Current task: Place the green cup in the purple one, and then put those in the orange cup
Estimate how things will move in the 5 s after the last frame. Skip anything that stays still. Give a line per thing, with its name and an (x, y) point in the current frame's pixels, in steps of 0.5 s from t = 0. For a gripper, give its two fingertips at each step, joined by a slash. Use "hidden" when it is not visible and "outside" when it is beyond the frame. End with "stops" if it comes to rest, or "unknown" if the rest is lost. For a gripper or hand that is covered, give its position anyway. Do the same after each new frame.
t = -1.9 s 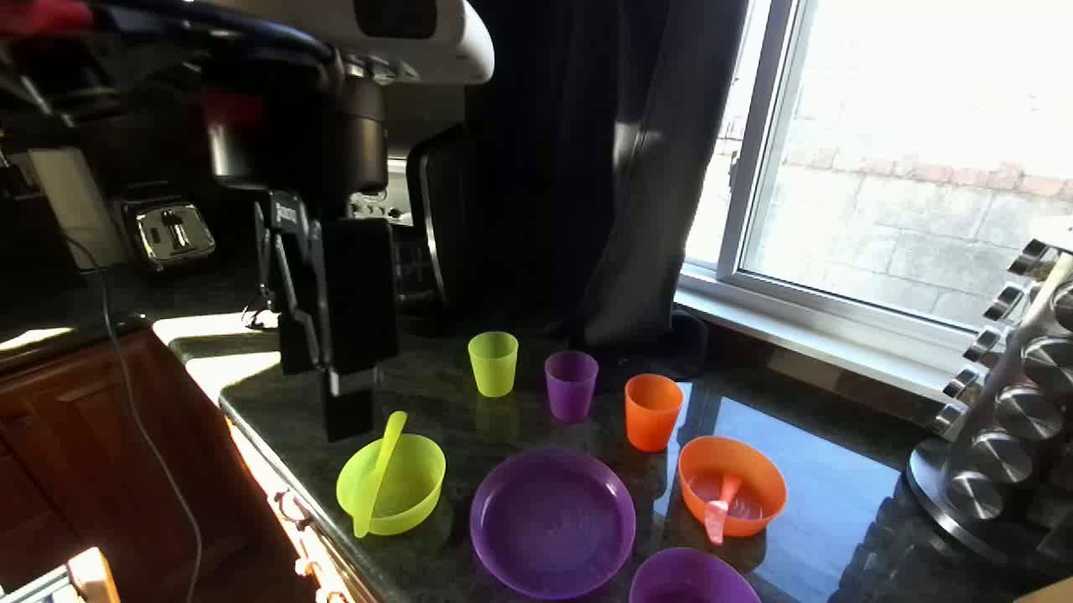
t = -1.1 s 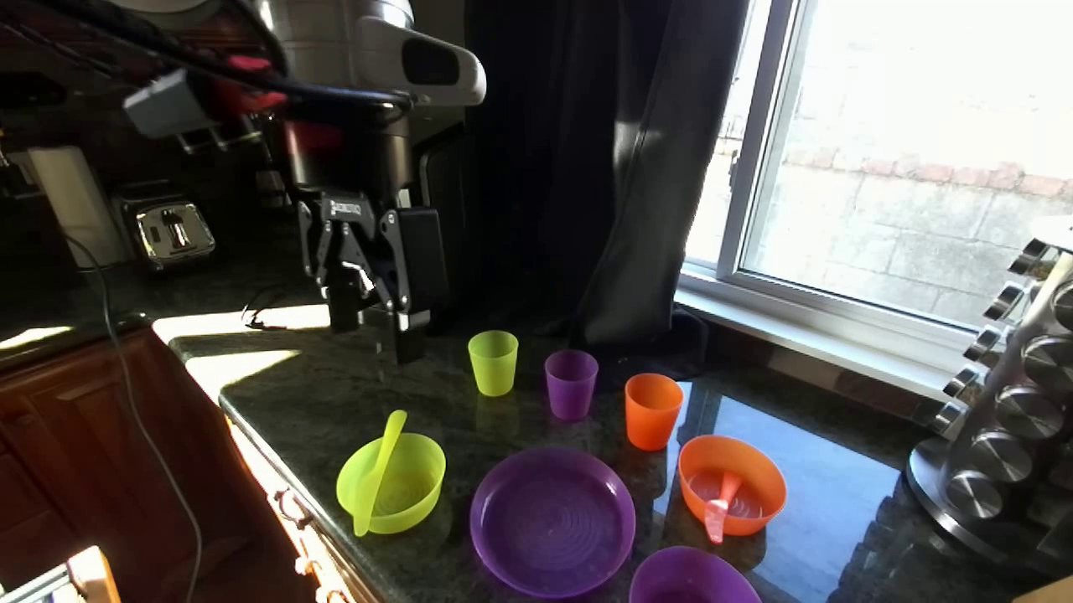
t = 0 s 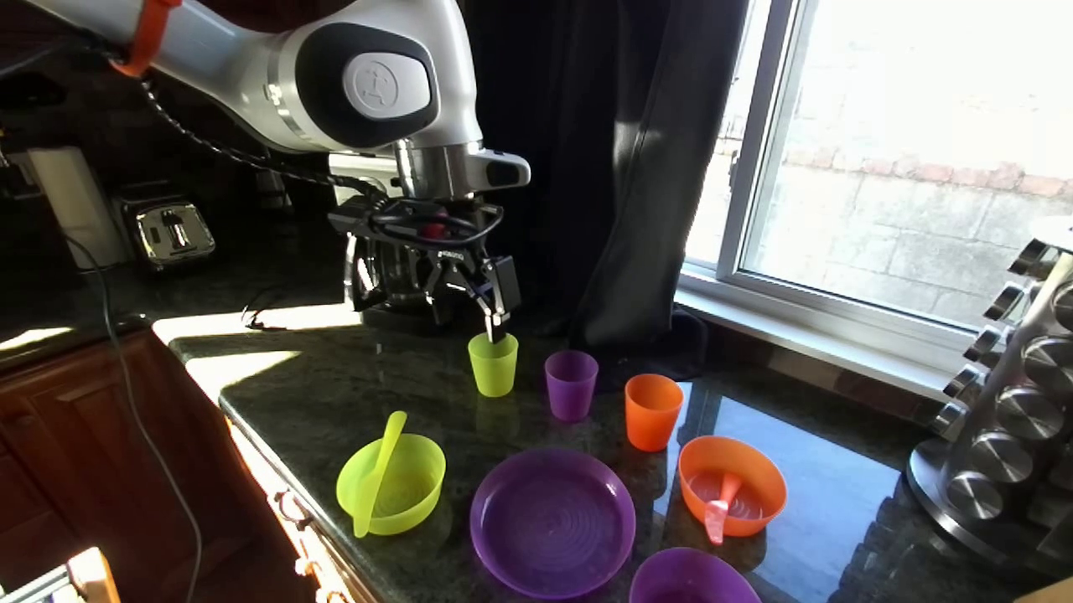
green cup: (493, 363) (493, 363) (493, 363) (493, 363) (490, 363) (483, 345) (507, 340) (534, 337) (560, 333) (563, 348) (567, 362)
gripper: (499, 340)/(448, 323) (497, 354)/(458, 327) (517, 362)/(484, 331) (511, 368)/(494, 351) (505, 363)/(504, 361) (499, 346)/(498, 344) (537, 295)/(536, 293) (563, 317)/(562, 316) (574, 333)/(573, 331) (582, 339)/(581, 338) (583, 356)/(582, 354)

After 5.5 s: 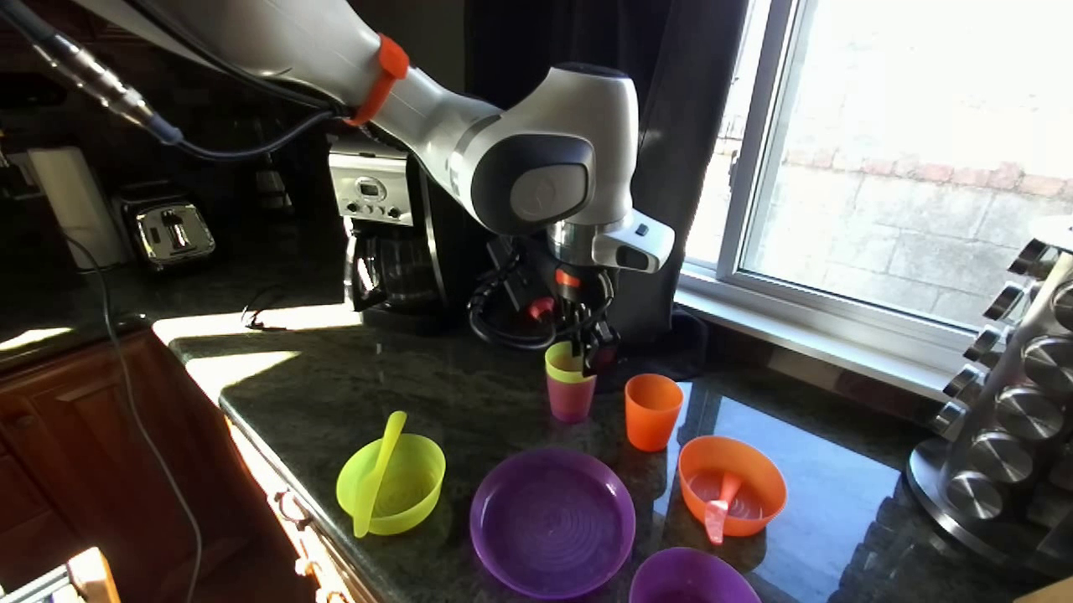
green cup: (570, 375) (570, 378) (569, 380) (570, 376) (588, 340) (625, 323) (630, 342) (645, 345) (652, 357) (616, 375) (578, 364)
purple cup: (570, 385) (570, 385) (569, 387) (570, 386) (588, 350) (626, 334) (632, 353) (646, 357) (652, 368) (616, 384) (578, 373)
orange cup: (652, 412) (652, 412) (652, 412) (652, 412) (652, 412) (652, 412) (652, 412) (652, 412) (652, 412) (616, 399) (578, 381)
gripper: (590, 375)/(580, 357) (595, 394)/(571, 354) (583, 408)/(570, 386) (582, 394)/(580, 391) (601, 356)/(599, 353) (641, 338)/(639, 334) (645, 364)/(643, 361) (658, 368)/(656, 364) (665, 381)/(663, 377) (632, 400)/(631, 397) (587, 377)/(585, 372)

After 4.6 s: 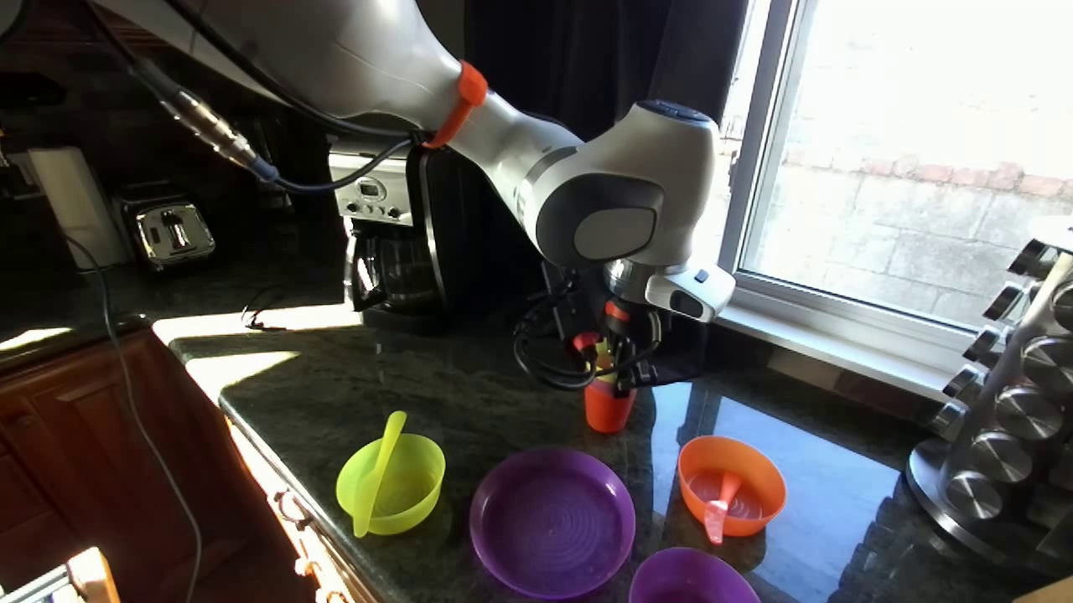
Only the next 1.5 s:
green cup: (609, 379) (573, 362) stops
purple cup: (609, 387) (573, 370) stops
orange cup: (609, 397) (573, 379) stops
gripper: (621, 397)/(620, 393) (584, 376)/(580, 366) (589, 360)/(569, 330) (584, 318)/(549, 288)

